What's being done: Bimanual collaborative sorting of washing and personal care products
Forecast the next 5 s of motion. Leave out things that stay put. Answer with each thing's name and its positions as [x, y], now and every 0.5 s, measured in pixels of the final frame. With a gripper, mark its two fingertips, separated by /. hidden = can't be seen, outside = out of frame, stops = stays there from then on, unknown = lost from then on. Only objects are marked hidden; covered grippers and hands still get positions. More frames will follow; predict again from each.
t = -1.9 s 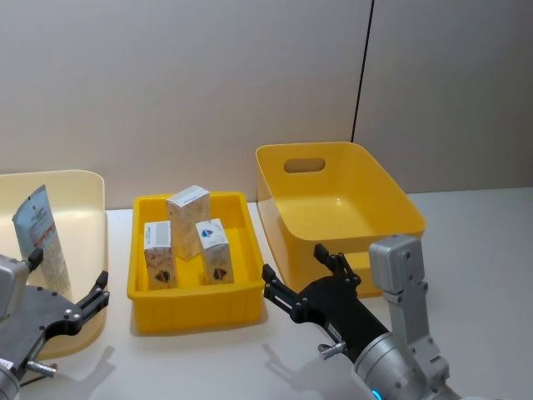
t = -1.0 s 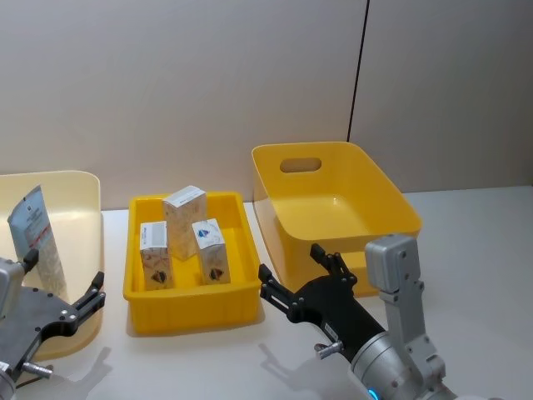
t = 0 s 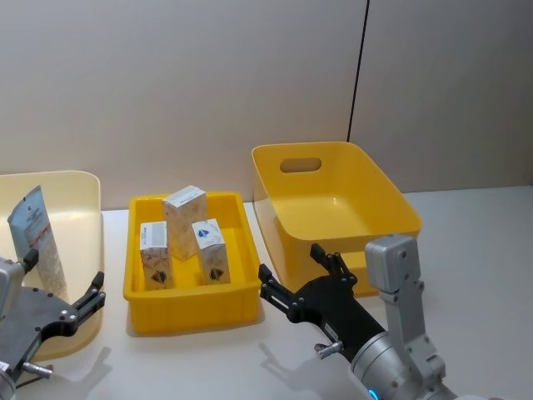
blue and white cleanser tube: [39, 243] [39, 243] [39, 243] [39, 243] [39, 243] [39, 243] [41, 241] [41, 235] [43, 217] [53, 190] [98, 190]
left gripper: [35, 252]/[100, 275] [33, 252]/[99, 273] [5, 252]/[72, 269] [0, 245]/[57, 256] [3, 234]/[62, 242] [7, 223]/[67, 228] [24, 219]/[60, 223] [33, 212]/[52, 215] [34, 193]/[51, 195] [43, 163]/[60, 164] [92, 161]/[107, 164]

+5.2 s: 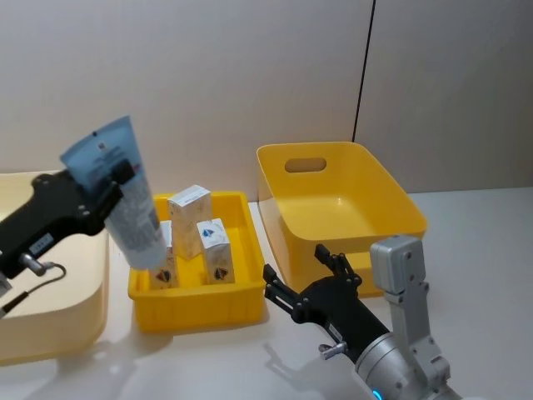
blue and white cleanser tube: [120, 193] [181, 220] [196, 229] [208, 237] [207, 239] [205, 239] [205, 239] [204, 240] [203, 241] [207, 241] [220, 238]
left gripper: [115, 162]/[130, 168] [177, 188]/[192, 195] [194, 197]/[208, 205] [207, 206]/[221, 213] [207, 208]/[221, 215] [205, 208]/[219, 216] [205, 208]/[219, 216] [205, 208]/[219, 216] [204, 205]/[221, 217] [200, 198]/[227, 222] [195, 191]/[234, 231]
right gripper: [267, 268]/[320, 248] [266, 268]/[319, 248] [264, 278]/[312, 253] [265, 290]/[306, 260] [269, 296]/[304, 262] [252, 291]/[286, 253] [224, 298]/[258, 252] [204, 298]/[235, 255] [199, 290]/[225, 260] [202, 286]/[228, 260] [214, 280]/[239, 256]

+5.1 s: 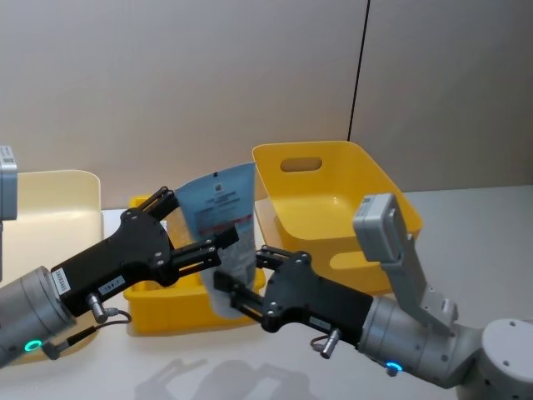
blue and white cleanser tube: [222, 238] [281, 212] [342, 156] [363, 138] [368, 135] [349, 154] [336, 211] [339, 216] [342, 221] stops
left gripper: [194, 189]/[235, 233] [197, 189]/[235, 232] [197, 189]/[235, 232] [197, 189]/[235, 232] [199, 189]/[237, 231] [202, 189]/[239, 231] [202, 189]/[239, 231] [201, 189]/[239, 231] [201, 189]/[238, 231] [193, 194]/[232, 234] [183, 200]/[224, 239]
right gripper: [217, 279]/[242, 256] [272, 249]/[299, 231] [326, 189]/[354, 175] [347, 167]/[373, 159] [352, 161]/[378, 156] [335, 178]/[360, 173] [321, 187]/[359, 176] [321, 182]/[363, 169] [320, 178]/[367, 162] [315, 178]/[364, 161] [310, 179]/[360, 161]

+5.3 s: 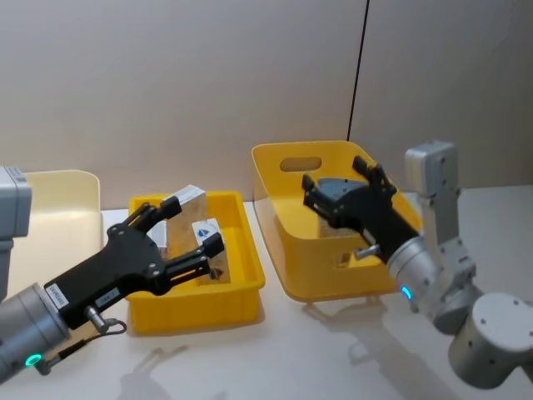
small carton with blue logo: [212, 252] [212, 252] [212, 252] [212, 252] [212, 252] [212, 252] [212, 252] [212, 252] [211, 251] [210, 251] [213, 236]
left gripper: [177, 204]/[220, 242] [141, 221]/[191, 253] [103, 235]/[160, 263] [61, 246]/[123, 270] [42, 250]/[107, 274] stops
right gripper: [306, 179]/[358, 161] [281, 232]/[333, 211] [263, 267]/[316, 247] [263, 268]/[315, 247] [252, 265]/[303, 243] [234, 260]/[284, 235] [216, 254]/[265, 227] [196, 252]/[243, 225] [184, 251]/[228, 226] [187, 249]/[221, 229] [198, 230]/[223, 218]

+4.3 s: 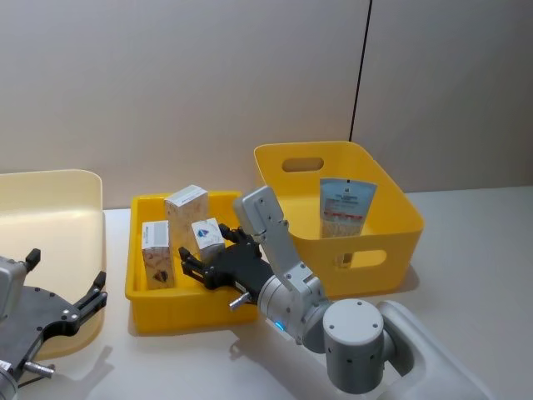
small carton with blue logo: [211, 251] [209, 251] [220, 213] [243, 172] [317, 122] [378, 87] [388, 112] [399, 137] [399, 161] [384, 186] [354, 233]
right gripper: [182, 251]/[222, 227] [194, 245]/[218, 233] [205, 207]/[230, 196] [228, 165]/[255, 157] [300, 111]/[333, 106] [360, 72]/[397, 70] [372, 96]/[407, 94] [384, 119]/[417, 119] [385, 143]/[416, 143] [370, 166]/[400, 168] [361, 169]/[400, 168]

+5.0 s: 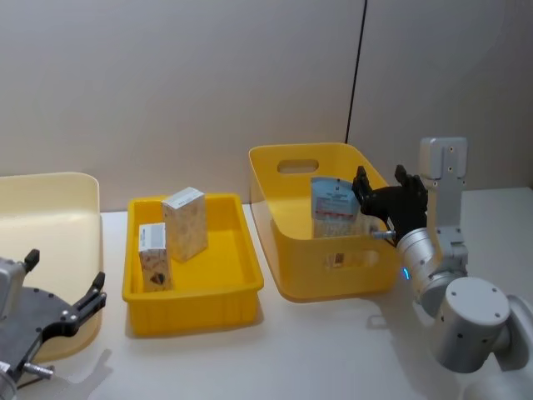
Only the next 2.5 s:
small carton with blue logo: [354, 233] [311, 237] stops
right gripper: [361, 169]/[400, 168] [352, 173]/[405, 171] [359, 152]/[414, 149] [364, 131]/[421, 128] [354, 133]/[412, 128] [336, 155]/[392, 148]

